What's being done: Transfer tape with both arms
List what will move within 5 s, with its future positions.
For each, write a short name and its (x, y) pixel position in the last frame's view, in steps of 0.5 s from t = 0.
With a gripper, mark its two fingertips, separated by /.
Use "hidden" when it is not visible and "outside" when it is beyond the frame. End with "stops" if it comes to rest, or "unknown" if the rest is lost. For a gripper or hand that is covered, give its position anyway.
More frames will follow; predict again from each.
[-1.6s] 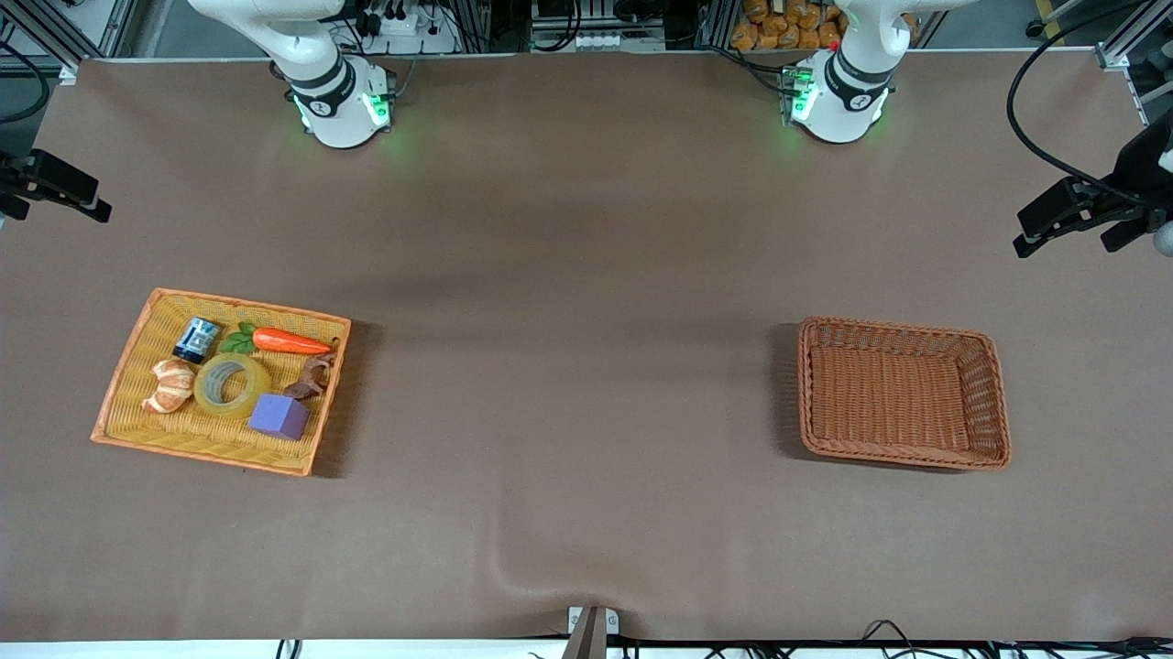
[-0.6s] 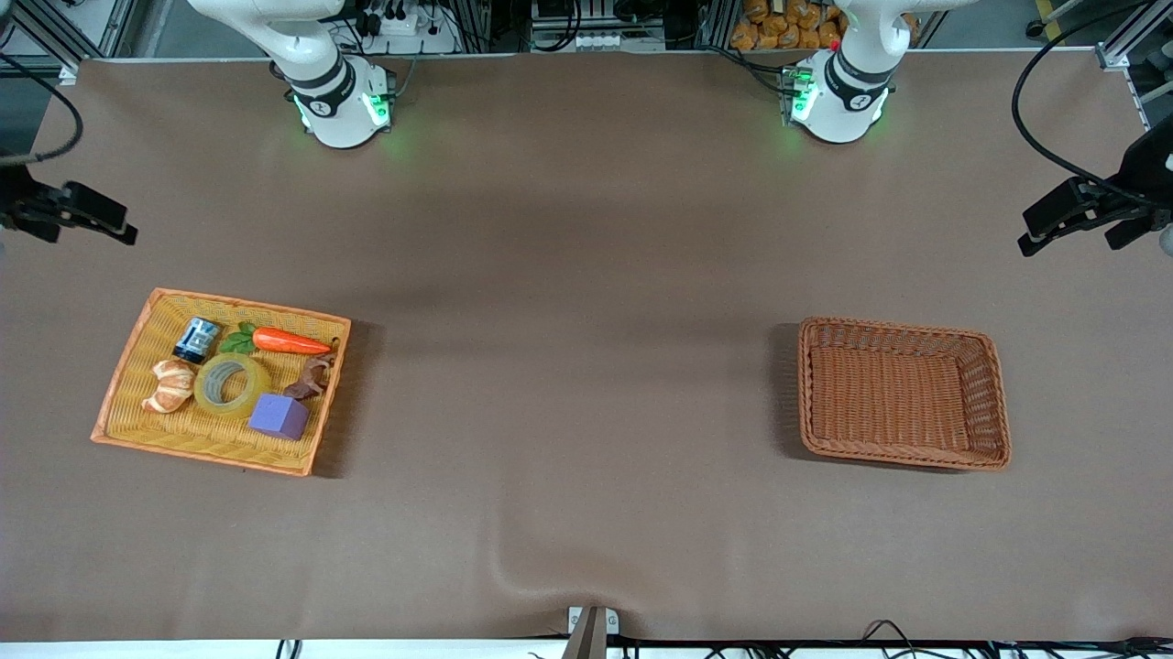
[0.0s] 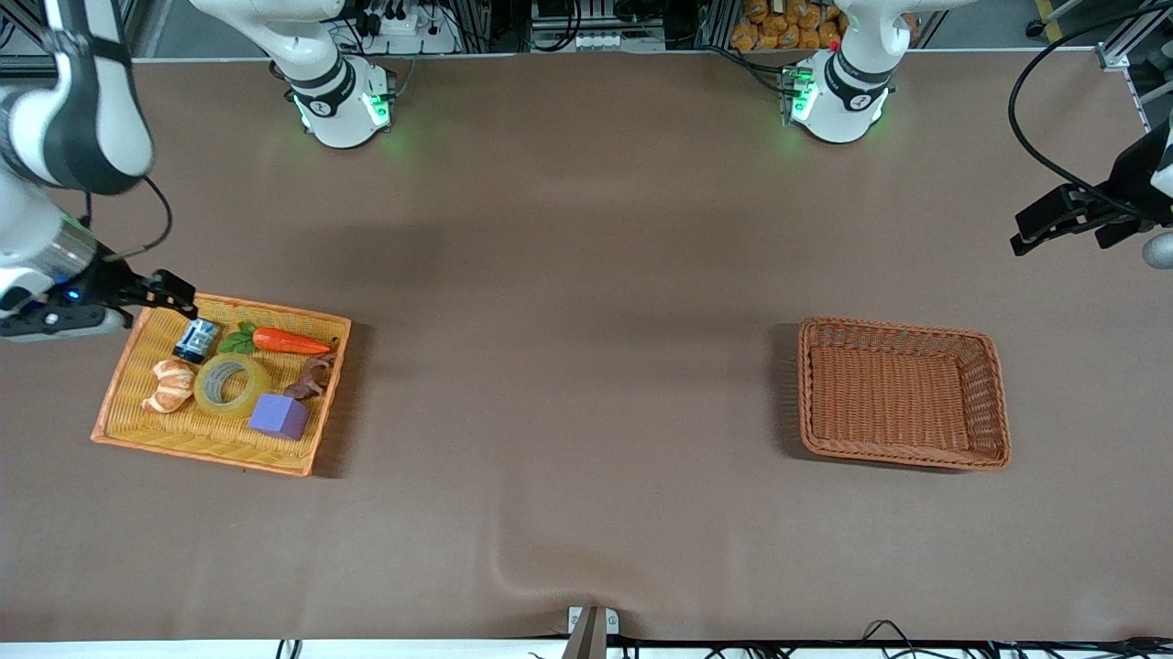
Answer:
yellow tape roll: (231, 384) (231, 384) (231, 384) (229, 384) (241, 380) (360, 363) (560, 344) (572, 355) stops
robot's left gripper: (1017, 250)/(1095, 242) (1007, 250)/(1085, 243) (999, 249)/(1077, 243) (998, 250)/(1075, 244) (988, 252)/(1064, 247) (988, 252)/(1064, 247) (989, 264)/(1063, 258) (987, 272)/(1059, 265) (865, 298)/(930, 284) (688, 304)/(744, 288) (598, 316)/(644, 298)
robot's right gripper: (130, 320)/(190, 313) (196, 356)/(245, 341) (219, 381)/(265, 362) (245, 380)/(259, 374) (235, 367)/(246, 362) (382, 354)/(395, 352) (576, 346)/(587, 348) (552, 343)/(588, 351) (396, 344)/(453, 352) (241, 295)/(304, 294) (137, 294)/(210, 289)

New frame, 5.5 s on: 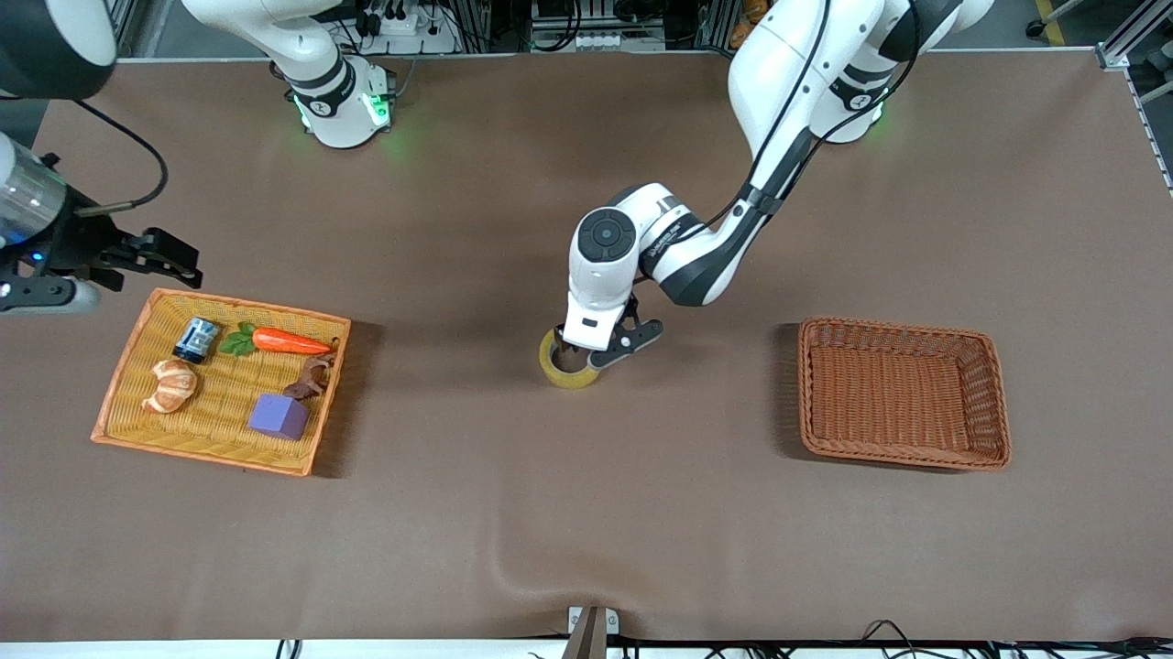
yellow tape roll: (572, 355) (571, 362) (591, 378) (687, 390) (812, 383) (900, 383) (888, 397) (878, 403) stops
robot's left gripper: (575, 346)/(612, 326) (579, 344)/(595, 336) (600, 371)/(610, 365) (706, 381)/(718, 373) (848, 367)/(861, 361) (928, 374)/(940, 369) (909, 393)/(919, 389) (899, 403)/(923, 394) (929, 400)/(979, 383) (967, 353)/(1029, 336) (994, 314)/(1065, 300)
robot's right gripper: (123, 283)/(195, 281) (109, 266)/(181, 263) (96, 248)/(169, 245) (78, 246)/(152, 243) (68, 244)/(144, 241) (42, 236)/(119, 235) stops

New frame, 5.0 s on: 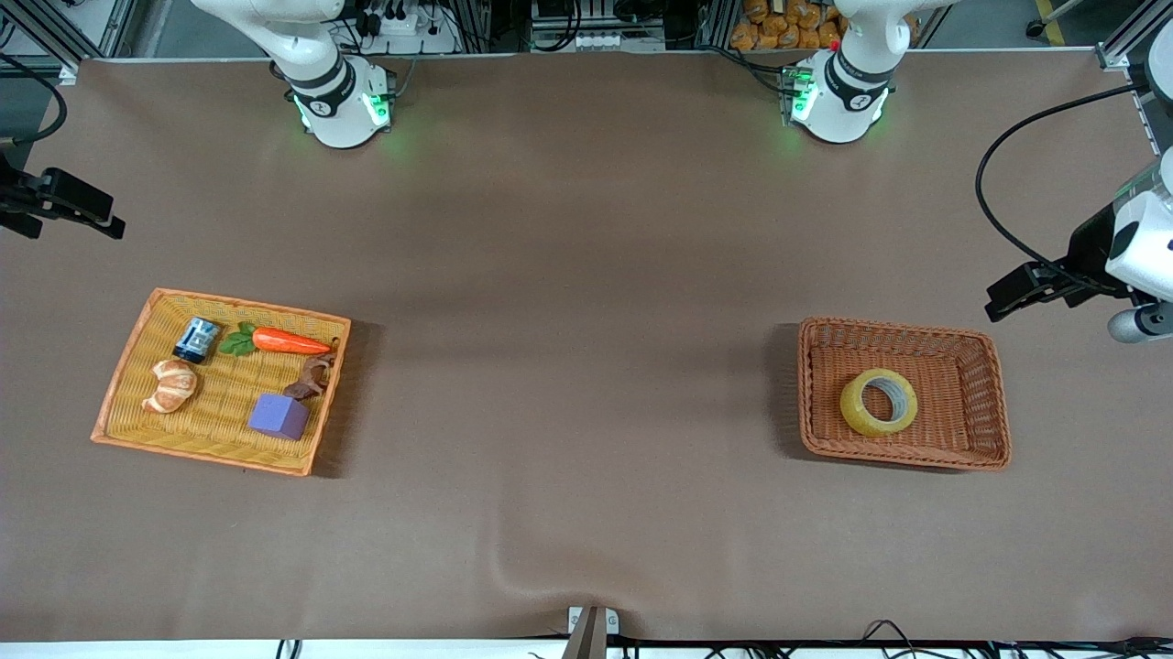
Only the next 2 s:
robot's left gripper: (993, 315)/(1064, 301) (1001, 298)/(1075, 284) (1014, 284)/(1091, 272) (991, 273)/(1068, 265) (984, 254)/(1060, 249)

